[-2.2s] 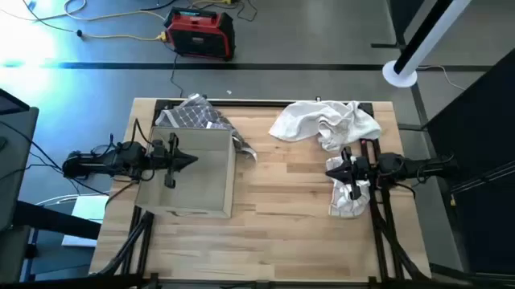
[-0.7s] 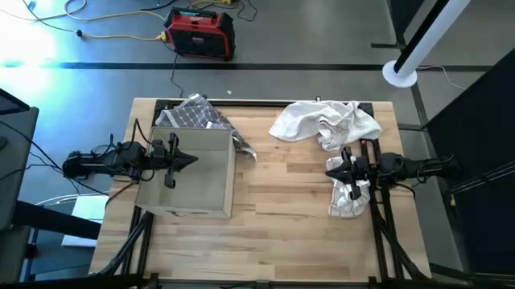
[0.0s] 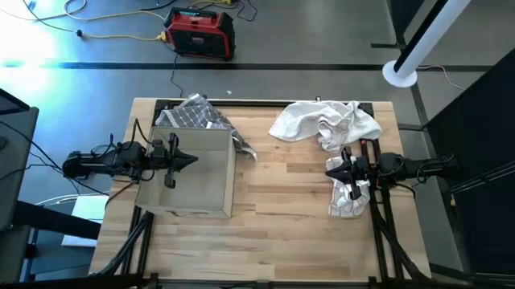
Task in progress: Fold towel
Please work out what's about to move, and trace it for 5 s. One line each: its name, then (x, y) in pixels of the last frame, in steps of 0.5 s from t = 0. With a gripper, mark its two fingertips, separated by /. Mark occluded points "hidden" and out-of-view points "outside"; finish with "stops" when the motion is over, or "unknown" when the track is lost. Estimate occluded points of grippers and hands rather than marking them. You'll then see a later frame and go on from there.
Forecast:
beige fabric box: (187, 171) (187, 171) (187, 171) (187, 171) (187, 171) (187, 171) (187, 171) (187, 171) (187, 171) (187, 171) (193, 187)
left gripper: (198, 158)/(198, 158) (192, 145)/(192, 145) (187, 132)/(187, 132) (181, 120)/(181, 120) (200, 119)/(200, 119) (219, 117)/(219, 117) (212, 106)/(212, 106) (216, 112)/(216, 112) (217, 118)/(216, 115) (216, 124)/(214, 117) (215, 144)/(214, 138)
right gripper: (325, 173)/(325, 173) (335, 156)/(335, 156) (345, 139)/(345, 139) (356, 121)/(356, 121) (349, 119)/(349, 119) (342, 118)/(342, 118) (340, 114)/(340, 114) (338, 116)/(338, 116) (333, 122)/(333, 122) (328, 129)/(328, 129) (328, 129)/(328, 129)

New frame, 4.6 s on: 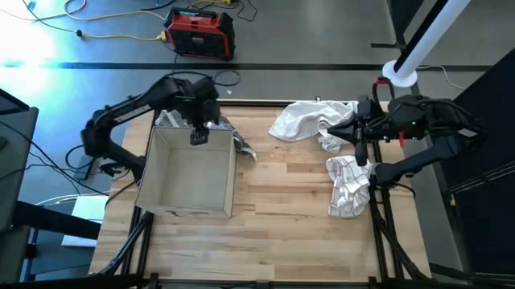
grey checked towel: (204, 130) (205, 130) (205, 131) (206, 132) (206, 132) (206, 132) (207, 132) (225, 132) (257, 132) (305, 165) (299, 181)
beige fabric box: (187, 171) (194, 191) (201, 212) (193, 215) (185, 214) stops
left gripper: (216, 125)/(214, 117) (215, 149)/(214, 143) (213, 173)/(213, 170) (214, 182)/(214, 174) (214, 173)/(215, 162) (226, 147)/(228, 134) (228, 151)/(229, 148) (250, 128)/(250, 126) (278, 104)/(278, 103) (296, 108)/(295, 106) (315, 128)/(311, 112)
right gripper: (327, 130)/(327, 130) (328, 129)/(328, 129) (329, 127)/(329, 127) (330, 126)/(330, 126) (330, 124)/(330, 124) (331, 122)/(331, 122) (332, 120)/(332, 120) (342, 112)/(342, 112) (357, 105)/(359, 100) (375, 95)/(376, 92) (371, 96)/(372, 94)

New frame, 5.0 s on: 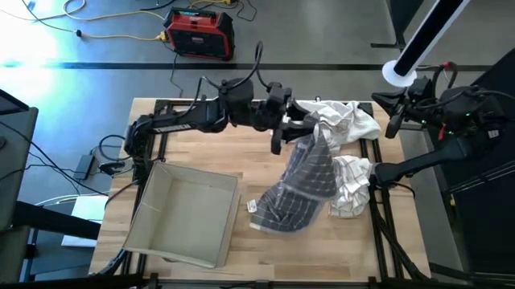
grey checked towel: (299, 181) (289, 189) (285, 190) (282, 189) (282, 189) (285, 184) (275, 174) (265, 165) stops
beige fabric box: (185, 214) (185, 214) (185, 214) (185, 214) (185, 214) (201, 197) (196, 163) (190, 129) (190, 117) (195, 114) (198, 112)
left gripper: (315, 128)/(311, 112) (293, 146)/(290, 133) (248, 158)/(247, 146) (198, 168)/(199, 157) (200, 181)/(200, 173) (205, 157)/(205, 154) (200, 127)/(200, 123) (195, 96)/(194, 93) (197, 83)/(196, 80) (202, 80)/(196, 73) (216, 100)/(211, 89)
right gripper: (371, 96)/(372, 94) (371, 95)/(372, 93) (371, 95)/(372, 93) (371, 96)/(372, 94) (357, 107)/(359, 104) (357, 107)/(359, 104) (357, 106)/(360, 102) (357, 105)/(360, 100) (357, 105)/(361, 99) (357, 106)/(360, 101) (351, 111)/(353, 108)

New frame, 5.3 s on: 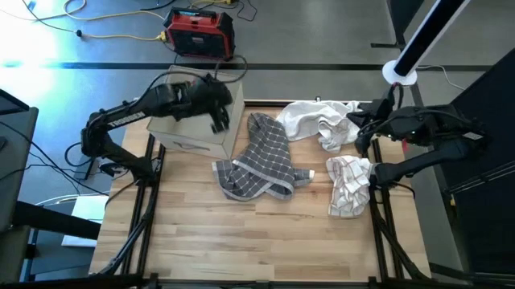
grey checked towel: (262, 163) (262, 163) (262, 163) (262, 163) (262, 163) (262, 163) (262, 171) (263, 194) (280, 200) (294, 206) (296, 206)
left gripper: (229, 122)/(229, 110) (235, 165)/(236, 154) (227, 187)/(229, 174) (217, 201)/(220, 184) (218, 199)/(220, 184) (219, 194)/(220, 183) (221, 184)/(221, 181) (226, 185)/(226, 181) (235, 188)/(235, 185) (247, 191)/(247, 188) (253, 193)/(252, 187)
right gripper: (346, 116)/(348, 113) (329, 146)/(331, 135) (293, 175)/(295, 162) (256, 195)/(257, 181) (238, 184)/(236, 165) (240, 175)/(239, 166) (257, 177)/(257, 174) (284, 197)/(283, 194) (319, 211)/(317, 208) (339, 227)/(339, 224) (339, 238)/(340, 233)

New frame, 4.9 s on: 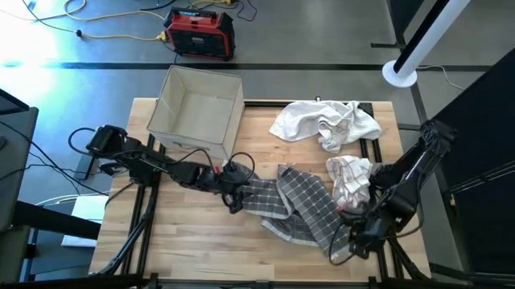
grey checked towel: (296, 206) (296, 206) (296, 206) (296, 206) (296, 207) (290, 209) (282, 214) (262, 227) (263, 222) stops
left gripper: (253, 192)/(253, 188) (253, 195)/(251, 185) (252, 197)/(250, 186) (251, 198)/(249, 187) (255, 197)/(253, 186) (286, 199)/(286, 188) (288, 203)/(290, 195) (271, 226)/(274, 222) (274, 206)/(276, 201) (266, 198)/(269, 192) (264, 203)/(271, 196)
right gripper: (342, 236)/(342, 232) (328, 245)/(333, 238) (324, 246)/(332, 238) (323, 247)/(332, 240) (323, 249)/(328, 242) (322, 242)/(323, 238) (319, 237)/(320, 233) (311, 224)/(311, 221) (323, 222)/(323, 218) stops

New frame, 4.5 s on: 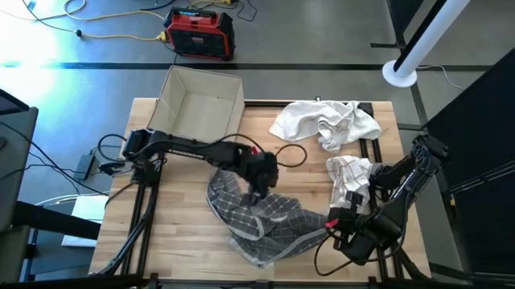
grey checked towel: (263, 221) (263, 221) (263, 221) (263, 221) (263, 221) (265, 212) (267, 199) (270, 181) (275, 153) (277, 141) (264, 180)
left gripper: (266, 198)/(269, 192) (264, 203)/(271, 196) (263, 207)/(272, 200) (263, 208)/(271, 203) (264, 209)/(268, 206) (257, 192)/(260, 189) (243, 170)/(245, 168) (205, 144)/(205, 142) (167, 111)/(166, 108) (141, 106)/(140, 103) (117, 171)/(117, 168)
right gripper: (327, 226)/(327, 223) (323, 225)/(324, 222) (319, 223)/(320, 220) (319, 223)/(320, 220) (319, 222)/(320, 219) (325, 213)/(326, 210) (332, 198)/(332, 195) (340, 171)/(340, 169) (384, 126)/(384, 123) (415, 117)/(416, 114) (433, 198)/(433, 195)

